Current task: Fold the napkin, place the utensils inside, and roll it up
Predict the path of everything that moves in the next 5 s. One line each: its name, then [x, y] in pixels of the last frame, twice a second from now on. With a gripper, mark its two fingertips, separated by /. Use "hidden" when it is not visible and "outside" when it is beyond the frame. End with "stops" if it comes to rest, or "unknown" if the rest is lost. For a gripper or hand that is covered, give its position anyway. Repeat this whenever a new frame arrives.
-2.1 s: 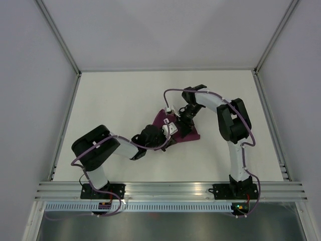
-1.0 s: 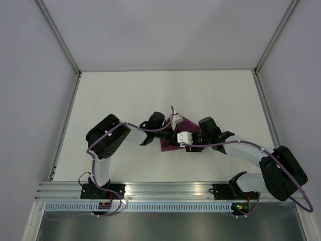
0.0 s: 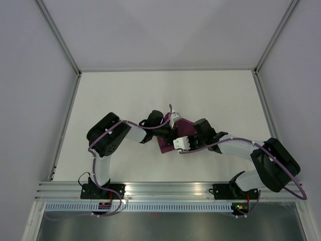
purple cloth napkin: [178, 135] [180, 137] [182, 139] stops
robot's left gripper: [182, 143]/[182, 145] [170, 138]/[174, 142] [155, 132]/[163, 136] [177, 141]/[182, 152] [183, 148]/[187, 159] [186, 151]/[186, 152] [185, 148]/[186, 150] stops
robot's right gripper: [187, 143]/[187, 141] [183, 140]/[183, 139] [185, 143]/[185, 142] [189, 151]/[189, 150] [190, 151]/[190, 150] [190, 150]/[190, 150] [189, 142]/[188, 138] [198, 134]/[199, 126] [194, 151]/[194, 142] [193, 154]/[192, 146] [191, 152]/[191, 143]

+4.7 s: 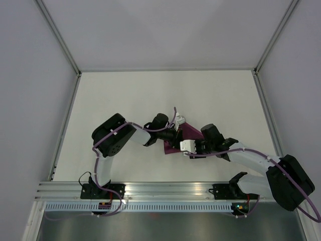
purple cloth napkin: [184, 139] [184, 140] [183, 140] [180, 141] [178, 140] [183, 143] [187, 146] stops
robot's left gripper: [187, 148]/[187, 149] [185, 150]/[186, 150] [184, 149]/[185, 150] [180, 147]/[181, 148] [163, 138]/[167, 140] [160, 133]/[168, 139] [178, 148]/[182, 159] [187, 150]/[190, 160] [191, 151]/[192, 154] [193, 152]/[193, 154] [189, 149]/[190, 151]
robot's right gripper: [192, 153]/[191, 145] [192, 151]/[191, 142] [191, 149]/[190, 145] [188, 148]/[187, 145] [185, 146]/[185, 144] [189, 150]/[189, 150] [192, 154]/[192, 154] [192, 154]/[192, 153] [194, 153]/[194, 153] [193, 138]/[193, 134] [206, 125]/[208, 119]

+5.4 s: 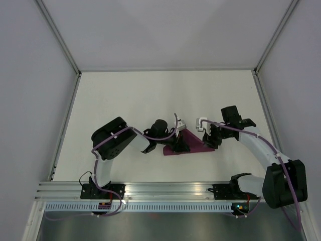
robot's left gripper: [189, 149]/[189, 151] [189, 151]/[190, 152] [189, 150]/[190, 151] [181, 144]/[185, 148] [158, 133]/[165, 136] [168, 135]/[176, 145] [183, 142]/[187, 154] [186, 144]/[188, 150] [186, 145]/[188, 149] stops
robot's right gripper: [203, 145]/[204, 136] [194, 157]/[193, 146] [192, 152]/[192, 150] [188, 149]/[188, 148] [187, 147]/[187, 146] [188, 147]/[187, 146] [188, 149]/[188, 148] [189, 149]/[189, 148] [190, 149]/[190, 147] [195, 135]/[195, 129] [192, 150]/[192, 141]

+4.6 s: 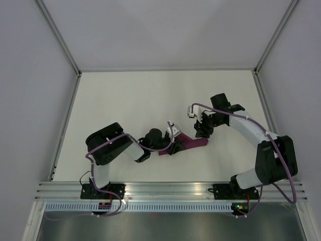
robot's left gripper: [183, 145]/[184, 147] [187, 146]/[188, 148] [188, 146]/[189, 148] [187, 146]/[187, 147] [177, 143]/[181, 147] [153, 136]/[162, 140] [154, 132]/[164, 139] [178, 141]/[184, 153] [184, 143]/[188, 152] [186, 147]/[187, 150] [186, 146]/[187, 148]
robot's right gripper: [196, 136]/[196, 129] [192, 153]/[191, 144] [192, 150]/[191, 143] [190, 147]/[190, 144] [187, 146]/[186, 144] [184, 145]/[183, 143] [184, 144]/[183, 142] [186, 146]/[186, 145] [187, 147]/[187, 147] [188, 147]/[188, 146] [198, 126]/[199, 121]

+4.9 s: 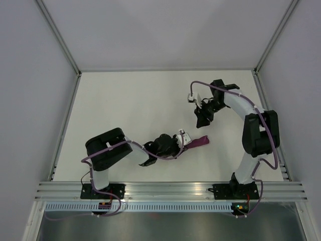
robot's left gripper: [186, 147]/[187, 149] [186, 145]/[187, 147] [188, 146]/[188, 147] [187, 148]/[187, 149] [184, 148]/[186, 150] [171, 140]/[176, 143] [146, 132]/[157, 136] [159, 135]/[170, 146] [177, 142]/[183, 156] [181, 141]/[185, 151] [181, 141]/[183, 145]
robot's right gripper: [196, 127]/[197, 122] [199, 138]/[200, 129] [193, 151]/[192, 140] [190, 152]/[189, 142] [189, 148]/[189, 146] [187, 147]/[187, 144] [187, 145]/[186, 143] stops

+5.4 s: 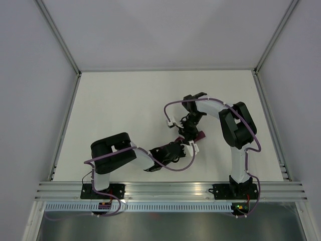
purple cloth napkin: [182, 143] [185, 142] [190, 137] [197, 132] [201, 128] [200, 125] [200, 125] [200, 125] [199, 125] [198, 126] [197, 127]
robot's left gripper: [183, 142]/[185, 145] [184, 141]/[186, 144] [190, 137]/[193, 139] [198, 132]/[201, 133] [200, 128]/[203, 128] [199, 125]/[202, 124] [199, 125]/[201, 124] [199, 125]/[201, 124] [197, 126]/[202, 125] [194, 127]/[200, 125] [193, 127]/[200, 126]
robot's right gripper: [188, 144]/[186, 140] [191, 126]/[191, 120] [212, 110]/[216, 103] [219, 112]/[225, 105] [219, 116]/[226, 111] [216, 119]/[222, 116] [206, 119]/[211, 118] [199, 118]/[205, 118] [198, 118]/[201, 117] stops

